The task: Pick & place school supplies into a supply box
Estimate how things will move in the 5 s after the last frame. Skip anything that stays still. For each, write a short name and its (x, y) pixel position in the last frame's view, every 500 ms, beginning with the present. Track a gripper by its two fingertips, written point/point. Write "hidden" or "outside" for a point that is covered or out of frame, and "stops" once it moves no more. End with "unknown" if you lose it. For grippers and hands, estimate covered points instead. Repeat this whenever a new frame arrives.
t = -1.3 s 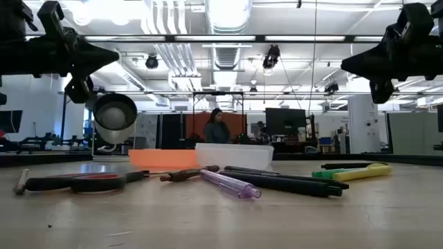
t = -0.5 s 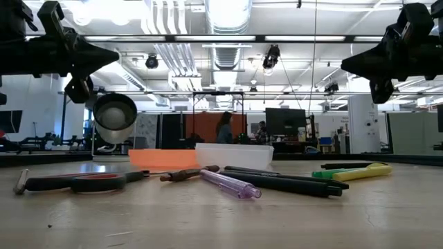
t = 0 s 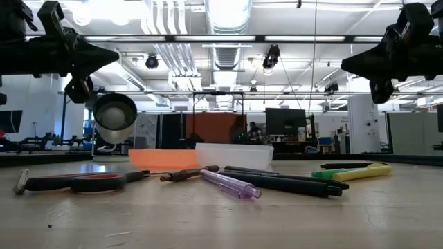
slim black pen: (354, 166) (354, 166) (354, 166) (354, 166) (354, 166) (354, 166) (354, 166) (354, 166) (355, 166) (361, 164) (302, 127)
robot's right gripper: (342, 64)/(342, 66) (342, 64)/(342, 66) (342, 64)/(341, 67) (329, 50)/(328, 52) (333, 28)/(332, 30) (317, 93)/(320, 100) (333, 127)/(331, 126) (347, 160)/(336, 157) (350, 177)/(344, 175) (345, 173)/(344, 173) (277, 96)/(278, 97)

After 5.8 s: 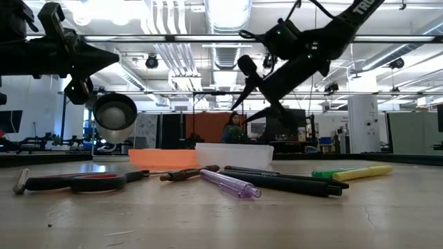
robot's left gripper: (113, 61)/(113, 61) (113, 61)/(113, 61) (114, 54)/(114, 54) (112, 45)/(112, 45) (109, 38)/(109, 38) (105, 49)/(105, 49) (86, 64)/(86, 64) (84, 101)/(85, 101) (70, 121)/(98, 112) (77, 148)/(104, 146) (73, 159)/(101, 158)
robot's right gripper: (231, 111)/(240, 123) (230, 85)/(241, 94) (277, 108)/(280, 112) (311, 124)/(308, 126) (306, 125)/(304, 126) (283, 120)/(279, 121) (289, 124)/(283, 125) (298, 122)/(292, 124) (324, 110)/(315, 111) (335, 117)/(325, 117) (336, 127)/(326, 125)

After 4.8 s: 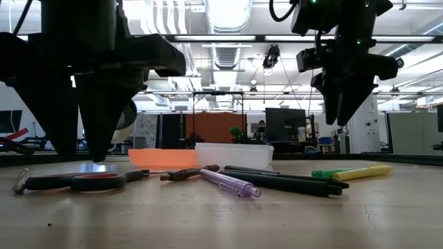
black and red scissors: (96, 181) (96, 180) (97, 180) (115, 168) (156, 94) (226, 100) (225, 122) (218, 153) (216, 155) (215, 158) (215, 160)
robot's left gripper: (69, 157)/(97, 157) (70, 183)/(97, 185) (80, 192)/(91, 194) (101, 168)/(111, 169) (154, 94)/(163, 93) (220, 99)/(226, 98) (223, 125)/(229, 124) (215, 153)/(221, 152) (207, 151)/(215, 151) (210, 147)/(220, 147) (206, 117)/(220, 113)
robot's right gripper: (340, 126)/(330, 125) (333, 126)/(324, 125) (332, 126)/(323, 125) (321, 121)/(313, 120) (306, 77)/(306, 77) (311, 51)/(315, 55) (314, 59)/(318, 62) (319, 75)/(323, 77) (315, 75)/(320, 77) stops

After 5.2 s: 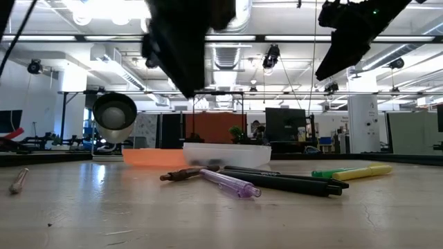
green highlighter: (339, 174) (339, 174) (339, 174) (338, 174) (327, 172) (323, 172) (323, 172) (323, 172) (323, 172) (289, 101) (233, 129)
yellow highlighter: (363, 173) (363, 173) (363, 173) (362, 173) (350, 170) stops
robot's left gripper: (190, 91)/(198, 83) (116, 56)/(123, 31) (119, 43)/(137, 16) (132, 32)/(154, 1) (136, 36)/(157, 8) (135, 42)/(156, 15) (133, 53)/(154, 28) (133, 54)/(154, 28) (131, 58)/(153, 34) (134, 57)/(156, 32) (148, 52)/(172, 26)
robot's right gripper: (317, 76)/(318, 80) (383, 109)/(358, 113) (370, 135)/(343, 136) (357, 162)/(333, 160) (354, 176)/(337, 173) (346, 163)/(331, 162) (338, 171)/(326, 168) (331, 169)/(318, 166) (326, 183)/(321, 181) (287, 105)/(286, 104) (234, 130)/(232, 129)

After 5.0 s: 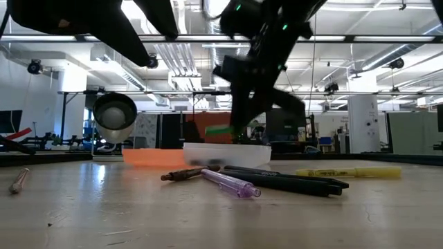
yellow highlighter: (349, 173) (349, 173) (349, 173) (349, 173) (333, 165) (266, 109) hidden hidden hidden hidden hidden
wooden pencil: (19, 181) (19, 181) (19, 181) (19, 181) (19, 181) (19, 181) (19, 181) (19, 181) (19, 181) (20, 181) (47, 180)
robot's left gripper: (148, 52)/(172, 26) (149, 52)/(173, 26) (153, 55)/(174, 34) (158, 51)/(180, 29) (159, 50)/(182, 26) (162, 49)/(186, 27) (165, 59)/(192, 38) (93, 96)/(112, 94) (25, 100)/(38, 100) outside (27, 193)/(58, 189)
robot's right gripper: (234, 130)/(232, 129) (254, 122)/(245, 116) (361, 146)/(340, 145) (354, 187)/(337, 182) (328, 165)/(327, 165) (254, 109)/(253, 108) (245, 123)/(237, 117) (281, 89)/(277, 88) (320, 106)/(312, 108) (297, 94)/(291, 97) (299, 97)/(294, 101)

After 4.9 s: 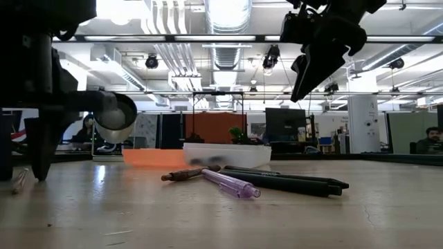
wooden pencil: (21, 181) (134, 176) (172, 174) (172, 174) (172, 174) (172, 174) (172, 174) (180, 174) (196, 173) (209, 172) (210, 172)
brown pen: (189, 174) (190, 174) (192, 174) (192, 174) (195, 174) (214, 173) (232, 173) (236, 173) (236, 173) (237, 173) (244, 173)
translucent purple pen: (230, 184) (231, 184) (232, 184) (232, 184) (238, 184) (271, 183) (304, 181) (311, 181) stops
black click pen: (282, 184) (282, 184) (282, 184) (282, 184) (287, 184) (309, 185) (332, 185) (336, 185) stops
black pen with white logo: (291, 179) (291, 179) (291, 179) (291, 179) (296, 179) (320, 179) (345, 179) (372, 180) (383, 180) (391, 181) (391, 181)
dark grey pen: (252, 171) (252, 171) (252, 171) (252, 171) (256, 171) (278, 170) (300, 169) (306, 169) stops
robot's left gripper: (7, 193)/(40, 191) (123, 161)/(144, 152) (116, 161)/(138, 151) (84, 143)/(109, 128) (47, 117)/(75, 96) (55, 108)/(82, 86) (57, 112)/(83, 91) (60, 108)/(86, 86) (59, 101)/(85, 77) (64, 98)/(89, 73) (77, 92)/(100, 68)
robot's right gripper: (299, 97)/(293, 101) (301, 98)/(296, 103) (271, 87)/(272, 100) (221, 97)/(222, 99) (190, 147)/(190, 147) (187, 167)/(187, 167) (236, 166)/(236, 166) (174, 143)/(175, 145) (150, 144)/(153, 145) (188, 181)/(189, 181) (238, 163)/(238, 163)

